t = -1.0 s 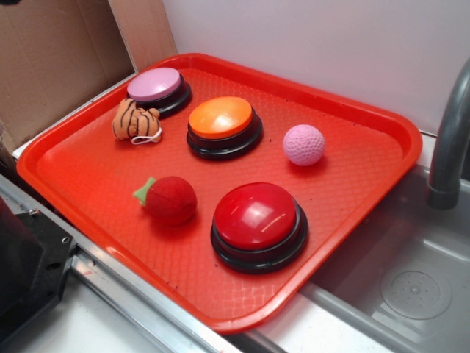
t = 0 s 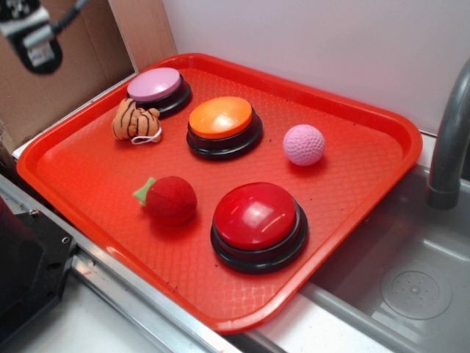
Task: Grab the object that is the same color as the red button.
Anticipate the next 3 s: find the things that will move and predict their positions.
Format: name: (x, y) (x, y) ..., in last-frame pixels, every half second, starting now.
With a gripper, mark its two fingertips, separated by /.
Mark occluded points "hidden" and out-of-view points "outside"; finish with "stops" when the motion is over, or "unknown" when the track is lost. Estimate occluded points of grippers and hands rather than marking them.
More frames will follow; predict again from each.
red plush strawberry: (168, 199) (168, 199) (168, 199) (173, 198) (175, 192) (153, 165) (123, 104)
robot's right gripper: (34, 39)/(55, 63) (86, 107)/(75, 148) (144, 156)/(125, 199) (178, 185)/(161, 229) (190, 192)/(181, 224) (161, 161)/(159, 186) (85, 75)/(103, 90)

